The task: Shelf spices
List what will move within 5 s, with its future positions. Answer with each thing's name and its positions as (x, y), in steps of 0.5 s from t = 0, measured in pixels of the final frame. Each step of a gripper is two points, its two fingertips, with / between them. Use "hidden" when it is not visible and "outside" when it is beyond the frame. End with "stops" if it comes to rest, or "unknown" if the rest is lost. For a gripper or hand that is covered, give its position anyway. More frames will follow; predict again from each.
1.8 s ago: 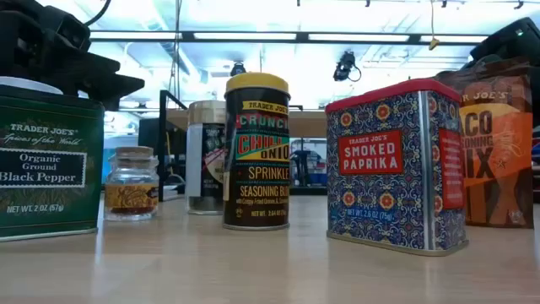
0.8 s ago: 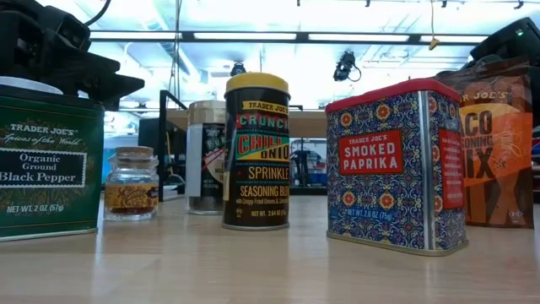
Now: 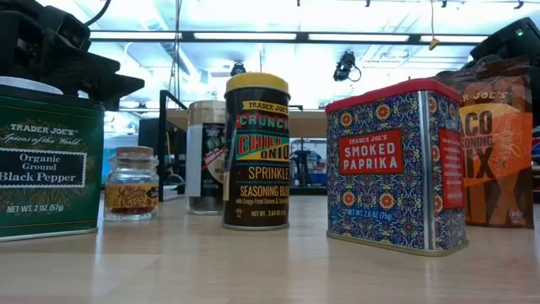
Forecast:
robot's right gripper: (450, 145)/(422, 164) (450, 145)/(422, 164) (450, 145)/(422, 164) (450, 145)/(422, 164) (450, 145)/(422, 164) (450, 145)/(422, 164) (450, 145)/(422, 164) (448, 149)/(419, 163) (437, 132)/(411, 150) (481, 103)/(432, 140) (455, 48)/(418, 85)

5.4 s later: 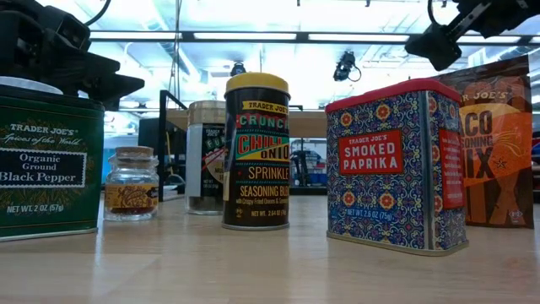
smoked paprika tin: (397, 167) (397, 167) (397, 167) (397, 167) (397, 167) (397, 167) (397, 167) (397, 167) (395, 167) (397, 140) (404, 95)
robot's right gripper: outside/(406, 50) (390, 19)/(366, 57) (351, 34)/(350, 64) outside/(330, 23) (344, 8)/(347, 50) outside/(367, 45) outside/(385, 48) (391, 43)/(421, 94) (381, 101)/(407, 135) (388, 127)/(403, 145) (421, 108)/(419, 127)

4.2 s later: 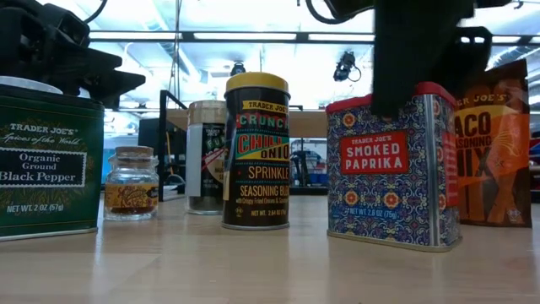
smoked paprika tin: (393, 167) (400, 122) (407, 77) (384, 13) (384, 164) (431, 172) stops
orange taco seasoning pouch: (472, 146) (473, 146) (473, 145) (473, 145) (475, 144) (493, 143) stops
robot's right gripper: (383, 120)/(406, 146) (398, 129)/(407, 144) (421, 68)/(413, 90) outside/(379, 3) outside outside outside/(380, 8) (406, 24)/(392, 48) (446, 24)/(423, 48) (419, 36)/(407, 54) (400, 87)/(385, 96)

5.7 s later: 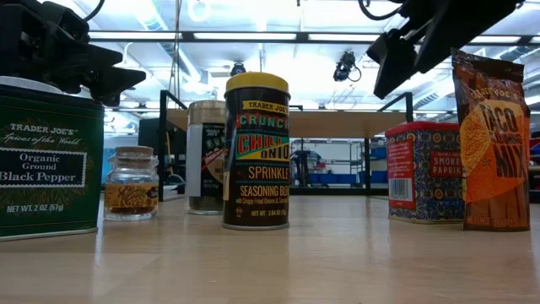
smoked paprika tin: (431, 172) (431, 172) (429, 172) (403, 132) (378, 92) (356, 63) (346, 80) (337, 97) (332, 103) stops
orange taco seasoning pouch: (493, 143) (493, 143) (503, 143) (508, 141) (513, 140) stops
robot's right gripper: (416, 72)/(377, 96) (424, 117)/(379, 131) (448, 146)/(403, 156) (442, 155)/(410, 161) (420, 106)/(392, 118) (345, 41)/(335, 52) (325, 68)/(321, 73) (329, 89)/(327, 93) (327, 97)/(325, 100) (325, 95)/(323, 99) (325, 83)/(324, 86)

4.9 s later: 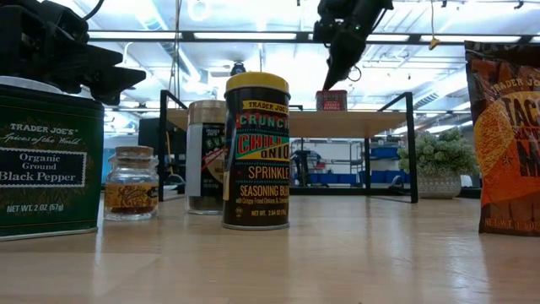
robot's right gripper: (325, 87)/(323, 91) (347, 67)/(349, 75) (378, 53)/(378, 61) outside/(405, 8) outside outside outside outside outside (538, 146)/outside outside

